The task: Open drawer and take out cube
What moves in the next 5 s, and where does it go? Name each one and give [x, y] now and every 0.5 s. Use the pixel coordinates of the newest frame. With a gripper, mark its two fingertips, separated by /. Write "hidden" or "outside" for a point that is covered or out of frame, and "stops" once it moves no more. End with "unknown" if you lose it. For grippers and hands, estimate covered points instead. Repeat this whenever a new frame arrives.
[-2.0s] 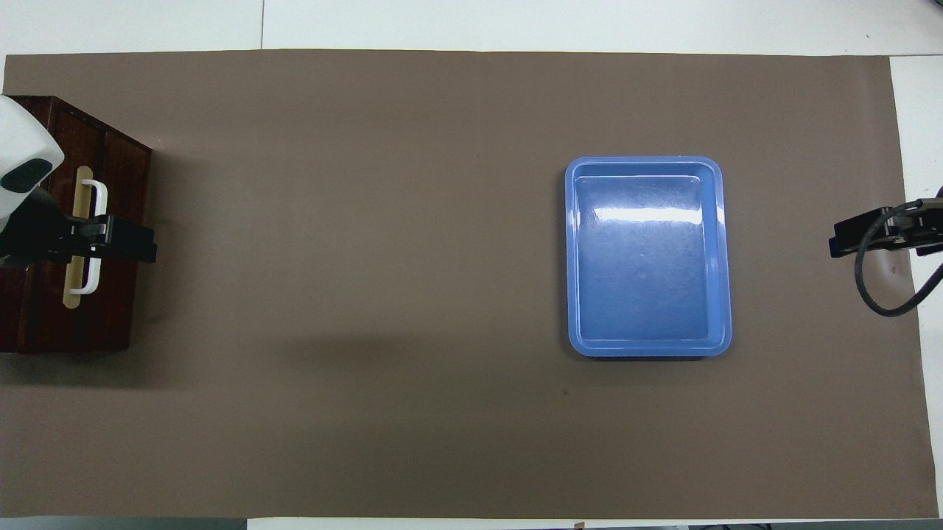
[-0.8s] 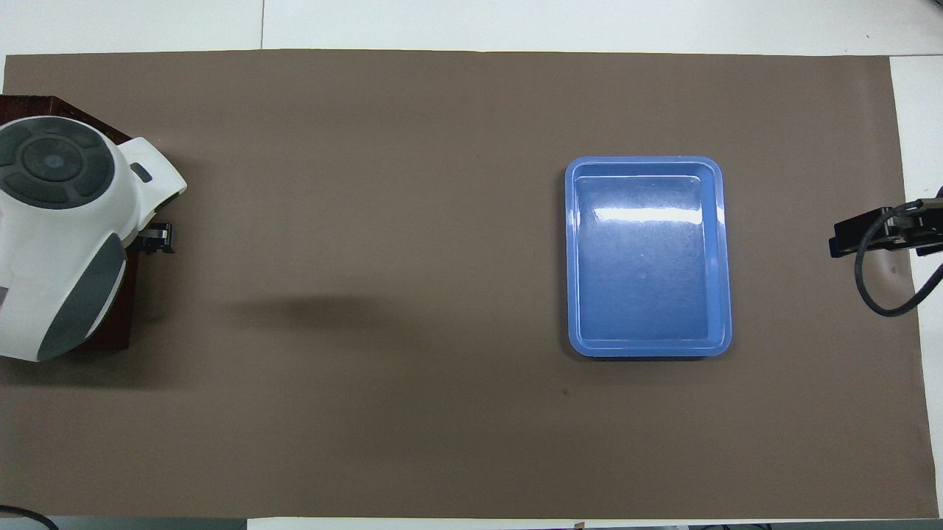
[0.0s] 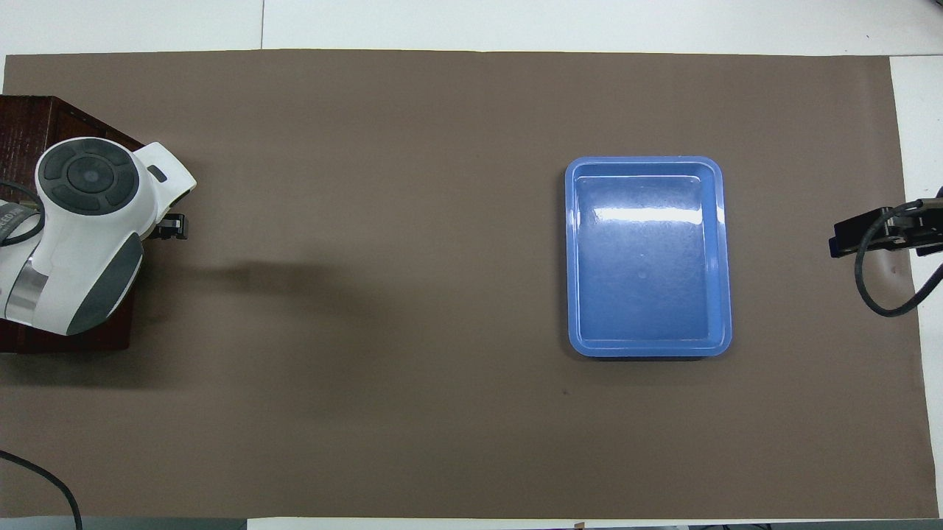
wooden drawer with white handle: [38, 231] [38, 231] [38, 231] [46, 231] [68, 230] [93, 230] [106, 230] stops
yellow cube: hidden hidden hidden hidden [78, 212] [108, 212] [125, 215] stops
robot's left gripper: [161, 231]/[89, 226] [159, 229]/[89, 220] [147, 226]/[79, 213] [160, 236]/[95, 220] [203, 236]/[140, 218] [236, 237]/[176, 218] [246, 239]/[186, 220] [224, 207]/[149, 197] [139, 177]/[79, 222] [85, 180]/[59, 242] [98, 196]/[85, 257]

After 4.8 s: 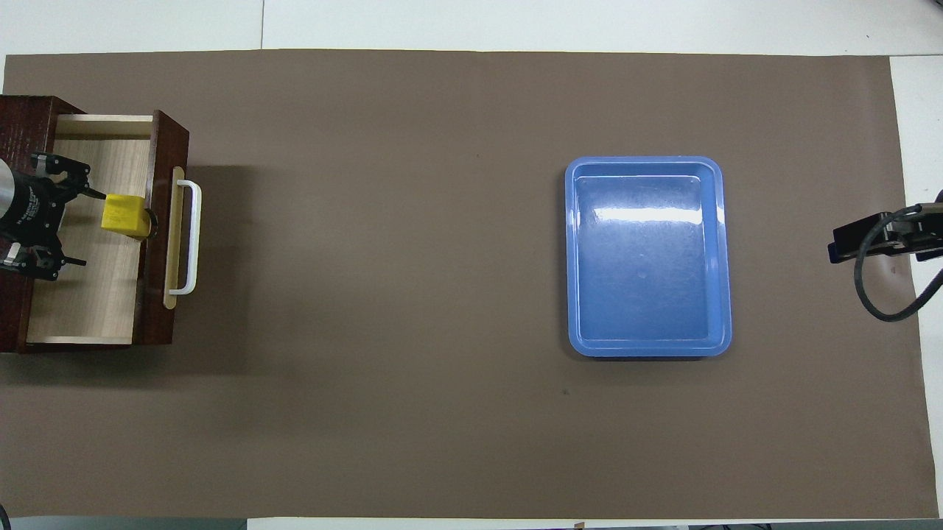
yellow cube: [127, 215] [127, 215] [127, 215] [127, 215] [127, 217] [115, 211] [106, 198] [188, 206] [297, 224] [336, 227] [358, 230]
robot's left gripper: [95, 197]/[76, 258] [100, 190]/[92, 251] [117, 188]/[110, 249] [120, 189]/[113, 249] [118, 191]/[113, 245] [121, 201]/[117, 235] [76, 171]/[70, 209] [189, 179]/[180, 219] [291, 205]/[287, 245] [320, 208]/[324, 247] [339, 213]/[347, 251]
robot's right gripper: [918, 250]/[836, 253] [918, 250]/[836, 253] [916, 251]/[835, 253] [914, 252]/[833, 254] [910, 253]/[830, 256] [888, 260]/[811, 255] [819, 279]/[753, 250] [680, 287]/[633, 237] [566, 270]/[540, 210] [469, 271]/[459, 212] [409, 273]/[401, 212]

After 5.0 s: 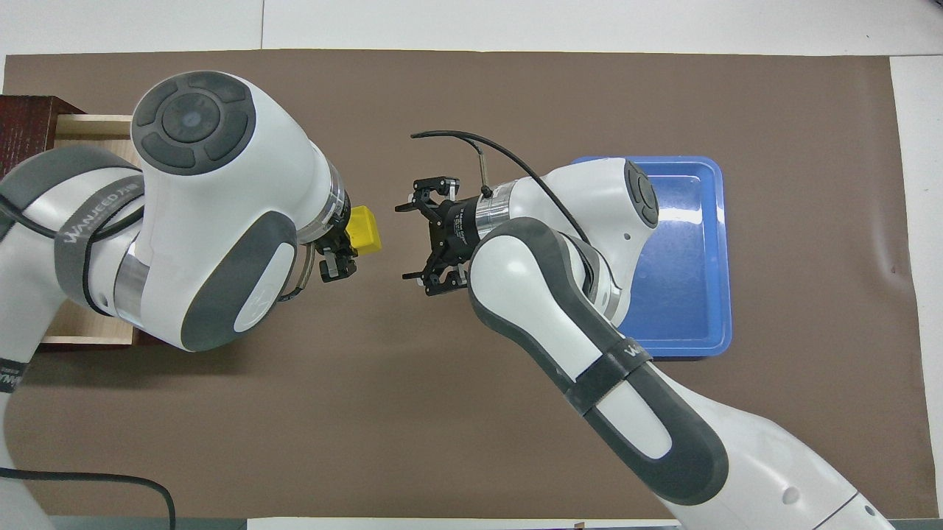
wooden drawer with white handle: [108, 230] [108, 230] [108, 230] [108, 230] [108, 230] [108, 230] [108, 230] [108, 230] [108, 230] [105, 230] [74, 231]
yellow cube: [358, 230] [363, 233] [366, 234] [367, 234] [366, 230] [369, 227] [380, 213] [458, 180] [575, 194] [632, 244] [672, 275]
robot's left gripper: [339, 213]/[347, 251] [344, 216]/[352, 253] [350, 218]/[358, 255] [350, 217]/[358, 255] [349, 214]/[357, 252] [350, 211]/[358, 249] [346, 196]/[359, 261] [310, 195]/[317, 260] [231, 198]/[230, 258] [175, 196]/[169, 256] [122, 193]/[114, 253]
robot's right gripper: [409, 273]/[401, 212] [392, 275]/[385, 213] [380, 263]/[374, 200] [373, 263]/[366, 200] [368, 258]/[363, 215] [369, 253]/[365, 217] [384, 237]/[381, 201] [456, 209]/[454, 173] [570, 214]/[567, 181] [626, 269]/[620, 236] [662, 294]/[657, 262]

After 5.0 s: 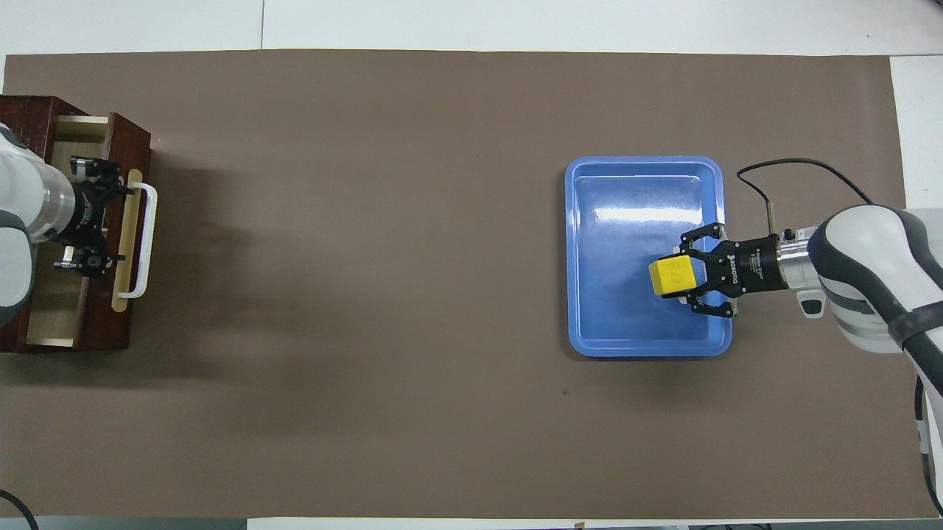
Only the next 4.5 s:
wooden drawer with white handle: [74, 231] [40, 231] stops
yellow cube: [672, 275] [670, 297] [667, 299] [675, 298] stops
robot's left gripper: [122, 193]/[114, 253] [68, 190]/[59, 251] [67, 183]/[50, 244] [111, 196]/[62, 253] [111, 253]/[31, 275] [143, 256]/[62, 271] [165, 248]/[90, 252] stops
robot's right gripper: [662, 294]/[657, 262] [662, 313]/[657, 284] [663, 314]/[658, 283] [668, 321]/[660, 275] [680, 321]/[667, 267] [782, 278]/[744, 220] [894, 222]/[820, 203] outside/[868, 221] [908, 232]/[830, 244] [910, 231]/[831, 243]

